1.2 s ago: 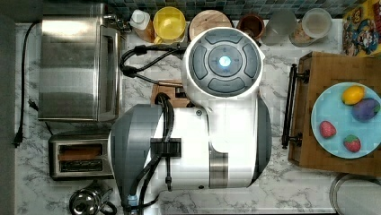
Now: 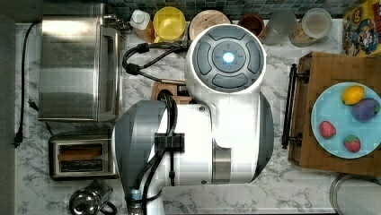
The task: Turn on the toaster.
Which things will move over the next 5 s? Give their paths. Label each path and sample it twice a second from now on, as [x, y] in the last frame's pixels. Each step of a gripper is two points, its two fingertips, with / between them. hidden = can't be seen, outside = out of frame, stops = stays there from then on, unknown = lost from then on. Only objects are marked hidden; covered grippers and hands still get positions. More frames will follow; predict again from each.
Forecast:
gripper: [211, 92]/[204, 92] [206, 105]/[199, 105] [187, 129]/[180, 130] [167, 143]/[162, 144] [155, 169]/[150, 170] [141, 170]/[136, 171] [134, 169]/[128, 169] [128, 160]/[122, 160] [121, 162]/[115, 162] [124, 161]/[118, 161] [139, 155]/[134, 154]

